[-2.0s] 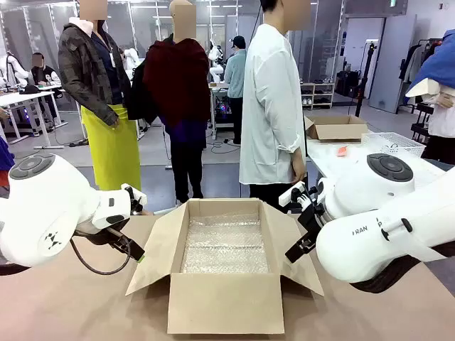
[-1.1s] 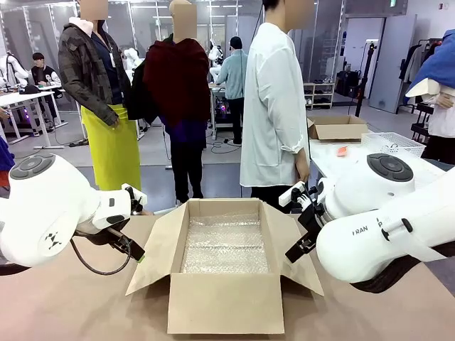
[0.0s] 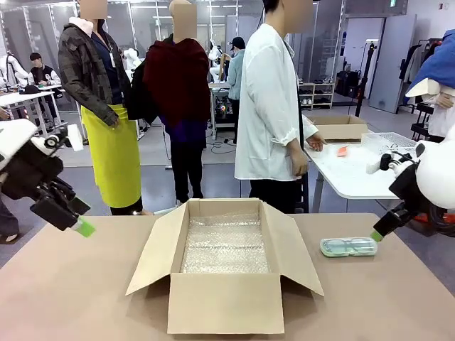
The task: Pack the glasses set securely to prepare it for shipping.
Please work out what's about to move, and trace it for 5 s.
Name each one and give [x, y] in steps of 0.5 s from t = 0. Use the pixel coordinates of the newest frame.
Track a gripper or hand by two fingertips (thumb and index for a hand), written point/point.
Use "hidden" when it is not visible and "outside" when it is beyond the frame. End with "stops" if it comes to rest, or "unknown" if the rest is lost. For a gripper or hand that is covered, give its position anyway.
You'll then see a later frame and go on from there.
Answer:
green glasses case: [348, 247] [348, 247] [348, 247] [348, 247] [348, 247] [349, 248] [349, 248] [351, 232] [348, 216] [314, 205] [263, 213]
hand on the left: [306, 170]/[301, 176] [363, 136]/[363, 143] outside outside outside outside [320, 120]/[323, 125] [320, 115]/[322, 121] [320, 109]/[320, 116] [317, 99]/[318, 107] outside
hand on the right: [321, 148]/[327, 143] [319, 148]/[330, 141] outside outside outside outside [321, 106]/[320, 114] [318, 106]/[321, 113] [316, 104]/[322, 110] [319, 93]/[323, 99] outside
robot's right gripper: [401, 224]/[377, 237] [399, 222]/[376, 237] [375, 215]/[385, 236] [351, 204]/[364, 225] [343, 227]/[354, 246] [344, 241]/[355, 260] [344, 249]/[351, 262] [343, 241]/[350, 254] [345, 210]/[350, 222] [302, 200]/[304, 212] [245, 206]/[242, 218]

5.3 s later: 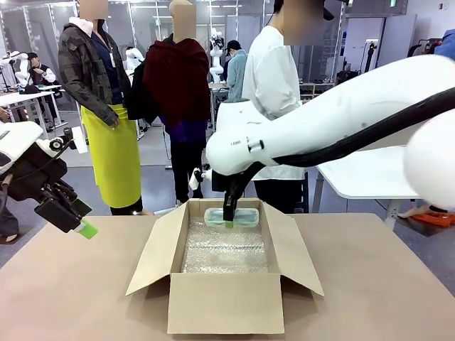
green glasses case: [232, 217] [228, 232] stops
pink glasses case: hidden [323, 102] [321, 103] hidden hidden hidden [326, 135] hidden [306, 131] [302, 130] [299, 129]
hand on the left: outside [320, 99]/[321, 106] [318, 100]/[322, 108] [312, 107]/[316, 115] [305, 117]/[310, 124] [299, 126]/[304, 133] [316, 130]/[316, 142] [282, 175]/[277, 181] [238, 193]/[233, 198] stops
hand on the right: outside [313, 97]/[320, 102] [311, 98]/[321, 104] outside outside outside [331, 132]/[340, 140] outside [301, 126]/[293, 129] [301, 124]/[290, 130] [301, 123]/[288, 130]
robot's right gripper: [230, 218]/[227, 230] [227, 231]/[224, 245] [225, 225]/[222, 241] [227, 221]/[224, 237] [227, 222]/[224, 239] [227, 221]/[224, 237] [254, 187]/[248, 202] [304, 195]/[290, 207] [367, 209]/[343, 217] [375, 211]/[347, 217] [374, 211]/[346, 217]

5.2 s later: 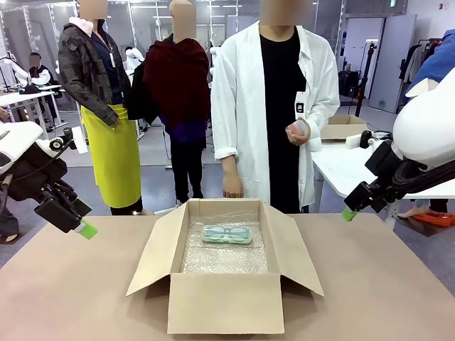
pink glasses case: [298, 129] [298, 128] [297, 126] [296, 126] [295, 126] [294, 126] [293, 123] [291, 121] [295, 123] stops

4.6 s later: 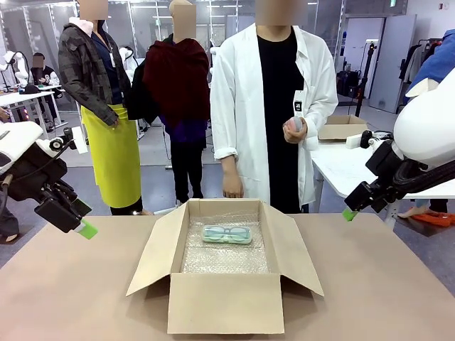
pink glasses case: [294, 125] [294, 125] [293, 126] [292, 126] [291, 126] [291, 126] [291, 127] [293, 127] [302, 129] [314, 135] [324, 143]
hand on the left: [242, 195]/[237, 200] [241, 195]/[236, 200] [240, 195]/[236, 200] [239, 195]/[235, 200] [239, 195]/[235, 200] [239, 195]/[235, 200] [239, 195]/[235, 200] [242, 195]/[237, 200] [247, 194]/[242, 199] [254, 192]/[249, 197] [259, 194]/[255, 199]
hand on the right: [300, 119]/[284, 128] [300, 119]/[283, 128] [301, 119]/[283, 128] [301, 119]/[283, 128] [299, 119]/[282, 127] [299, 119]/[281, 128] [299, 120]/[281, 128] [302, 120]/[284, 129] [310, 123]/[292, 131] [320, 127]/[303, 138] [318, 135]/[316, 146]

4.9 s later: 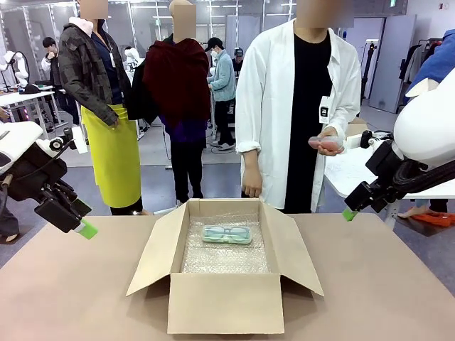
pink glasses case: [326, 143] [316, 142] [302, 144] [301, 148] [329, 189] [350, 241] [351, 247] stops
hand on the left: [260, 193]/[256, 198] [254, 198]/[249, 205] [247, 202]/[242, 210] [245, 202]/[239, 211] [238, 203]/[231, 212] [224, 202]/[219, 211] [219, 203]/[213, 212] [227, 202]/[221, 211] [243, 201]/[237, 209] [282, 194]/[277, 202] [332, 175]/[332, 181]
hand on the right: [321, 136]/[318, 147] [309, 134]/[307, 146] [297, 136]/[291, 149] [301, 139]/[286, 152] [321, 183]/[336, 187] [334, 230]/[358, 234] [338, 207]/[359, 206] [330, 187]/[344, 185] [313, 170]/[318, 169] [319, 163]/[326, 166] [316, 156]/[322, 159]
robot's right gripper: [374, 211]/[347, 217] [374, 211]/[347, 217] [374, 211]/[347, 217] [374, 211]/[347, 217] [374, 211]/[347, 217] [374, 211]/[347, 217] [379, 211]/[351, 217] [386, 223]/[355, 227] [371, 234]/[342, 236] [368, 245]/[340, 247] [364, 252]/[341, 252]

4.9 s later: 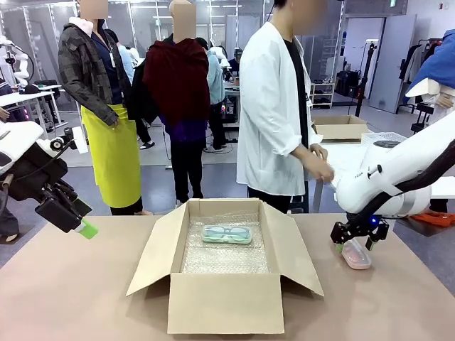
pink glasses case: [351, 249] [353, 247] [356, 240] [318, 237] [281, 233] [243, 229] [237, 242] [230, 255] stops
hand on the left: [332, 173]/[330, 181] [331, 180]/[339, 180] [326, 154]/[323, 163] [338, 159]/[338, 166] [351, 165]/[353, 169] [363, 170]/[368, 173] outside outside outside [351, 96]/[358, 97] [344, 81]/[350, 84]
robot's right gripper: [366, 252]/[340, 253] [356, 250]/[345, 250] [363, 241]/[343, 241] [369, 208]/[354, 214] [289, 206]/[285, 217] [241, 229]/[240, 240] [231, 248]/[229, 259] [229, 246]/[225, 262] stops

